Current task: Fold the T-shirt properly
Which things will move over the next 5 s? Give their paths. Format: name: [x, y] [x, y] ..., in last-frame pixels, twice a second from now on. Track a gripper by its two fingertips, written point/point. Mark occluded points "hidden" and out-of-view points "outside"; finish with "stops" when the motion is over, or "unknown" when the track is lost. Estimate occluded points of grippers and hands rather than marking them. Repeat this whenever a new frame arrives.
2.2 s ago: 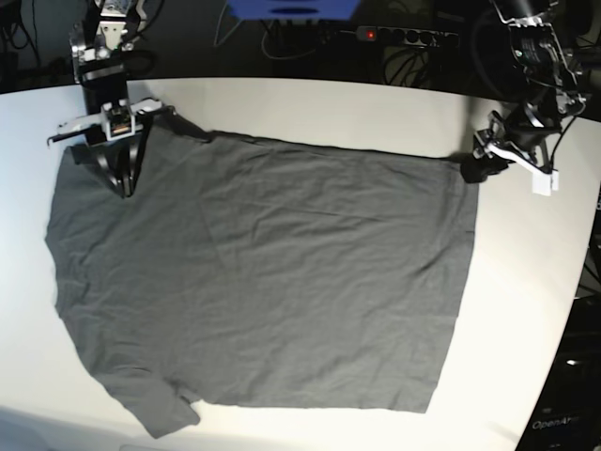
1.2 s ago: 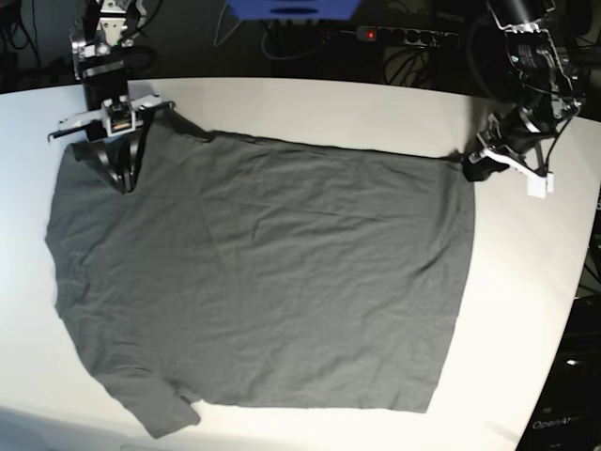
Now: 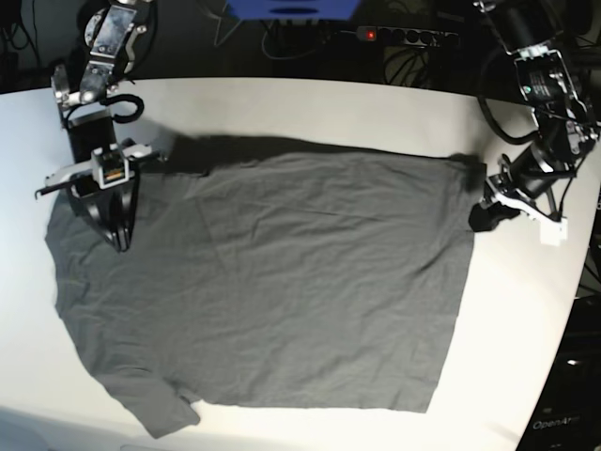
robot's left gripper: [474, 226]/[472, 227] [471, 234]/[468, 235] [492, 166]/[472, 172] [482, 183]/[464, 189] [457, 202]/[442, 209] [447, 199]/[445, 200] [448, 209]/[447, 210] [436, 227]/[434, 229] [448, 205]/[447, 206] [468, 214]/[466, 215] [441, 233]/[439, 234]
robot's right gripper: [116, 247]/[113, 248] [109, 266]/[106, 267] [113, 263]/[110, 264] [113, 263]/[110, 264] [113, 265]/[110, 266] [114, 267]/[111, 268] [111, 292]/[108, 293] [112, 297]/[109, 298] [142, 244]/[139, 245] [102, 267]/[99, 268] [110, 210]/[108, 210]

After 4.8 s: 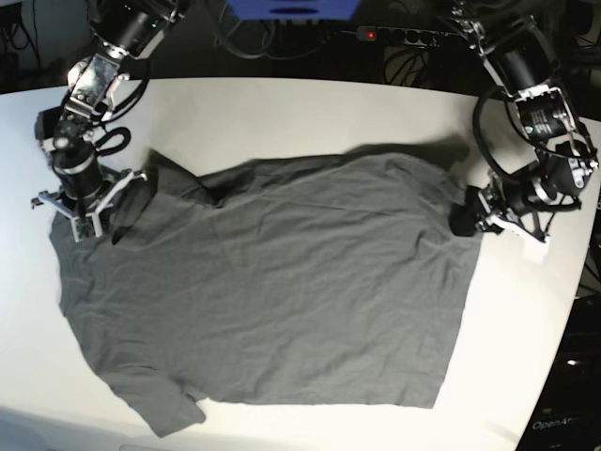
dark grey T-shirt: [261, 279] [267, 271] [272, 264] [274, 262] [274, 262] [274, 262] [274, 262] [274, 263] [274, 264] [274, 263] [281, 260]
robot's left gripper: [455, 228]/[453, 229] [449, 207]/[447, 208] [469, 172]/[458, 179] [479, 173]/[461, 180] [486, 136]/[463, 135] [478, 151]/[453, 146] [472, 129]/[448, 122] [472, 126]/[448, 118] [461, 134]/[458, 133] [459, 133]/[456, 132] [478, 117]/[475, 116]
robot's right gripper: [100, 233]/[98, 233] [111, 200]/[108, 201] [117, 200]/[115, 200] [117, 184]/[115, 185] [119, 177]/[116, 178] [124, 176]/[122, 177] [121, 174]/[118, 175] stops

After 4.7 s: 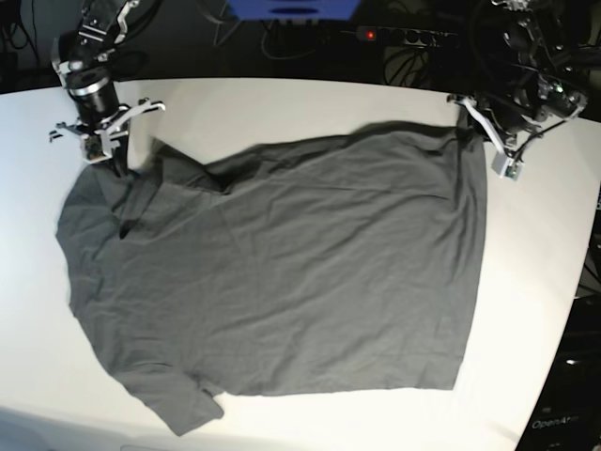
dark grey T-shirt: [274, 262] [286, 258] stops
robot's left gripper: [461, 123]/[458, 122] [492, 128]/[488, 127] [467, 161]/[464, 159] [490, 151]/[487, 150] [493, 155]/[490, 153] stops
robot's right gripper: [119, 175]/[117, 175] [120, 174]/[117, 175] [120, 175]/[118, 175] [121, 173]/[119, 174] [143, 173]/[140, 174] [148, 167]/[146, 168] [138, 190]/[135, 191] [155, 189]/[142, 195] [165, 182]/[144, 191] [169, 179]/[141, 191] [171, 169]/[144, 180]

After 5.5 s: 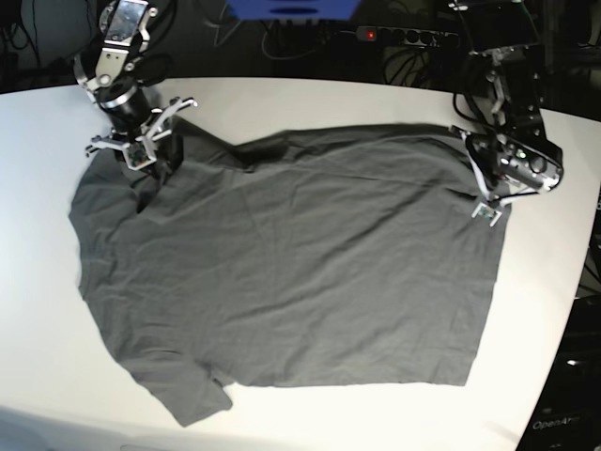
dark grey T-shirt: [286, 258] [286, 262] [285, 269] [285, 271] [283, 277] [283, 286] [282, 294] [281, 300] [279, 306] stops
robot's left gripper: [492, 156]/[489, 155] [492, 157]/[489, 155] [492, 157]/[489, 155] [498, 183]/[495, 181] [502, 213]/[498, 211] [502, 229]/[498, 227] [513, 247]/[510, 246] [501, 250]/[498, 248] [499, 269]/[496, 267] [488, 276]/[485, 274] [485, 299]/[481, 297]
robot's right gripper: [165, 172]/[152, 176] [152, 183]/[149, 184] [142, 204]/[139, 205] [144, 216]/[141, 217] [145, 220]/[141, 221] [149, 247]/[145, 249] [138, 264]/[135, 265] [128, 289]/[125, 290] stops

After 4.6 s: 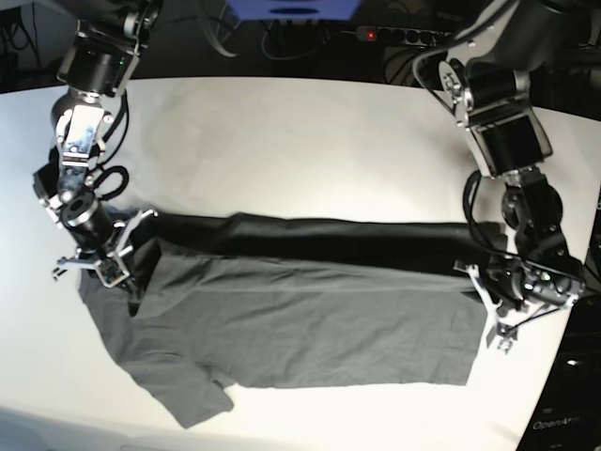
robot's left gripper: [489, 286]/[486, 285] [486, 303]/[483, 302] [466, 294]/[463, 293] [475, 296]/[472, 294] [478, 301]/[468, 297] [487, 299]/[456, 287] [477, 287]/[458, 280] [469, 277]/[466, 276] [476, 276]/[474, 275] [475, 270]/[473, 269] [477, 270]/[474, 269]
robot's right gripper: [130, 289]/[127, 291] [130, 289]/[127, 291] [130, 285]/[127, 287] [132, 281]/[129, 283] [132, 282]/[129, 284] [135, 280]/[122, 288] [118, 272]/[104, 277] [113, 252]/[111, 253] [152, 232]/[150, 233] [169, 232]/[167, 233] [176, 233]/[174, 234]

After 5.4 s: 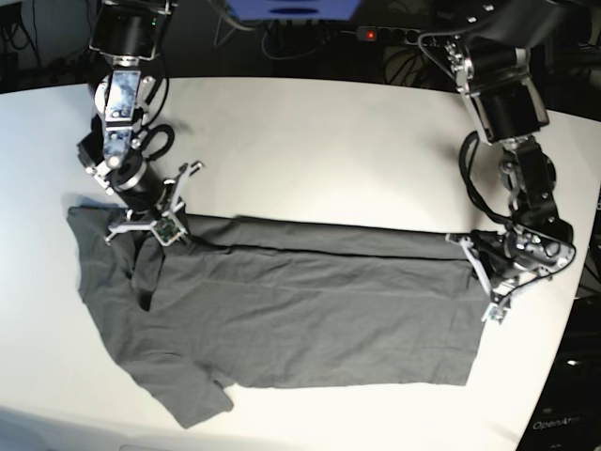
robot's left gripper: [477, 270]/[474, 269] [482, 270]/[480, 269] [480, 261]/[478, 260] [480, 257]/[478, 256] stops
robot's right gripper: [183, 242]/[181, 243] [187, 246]/[185, 248] [220, 264]/[218, 265] [202, 252]/[201, 253] [188, 248]/[186, 249] [162, 245]/[160, 246] [178, 237]/[163, 251] [184, 226]/[169, 240] [182, 229]/[172, 238] [180, 241]/[171, 249] [176, 244]/[174, 246]

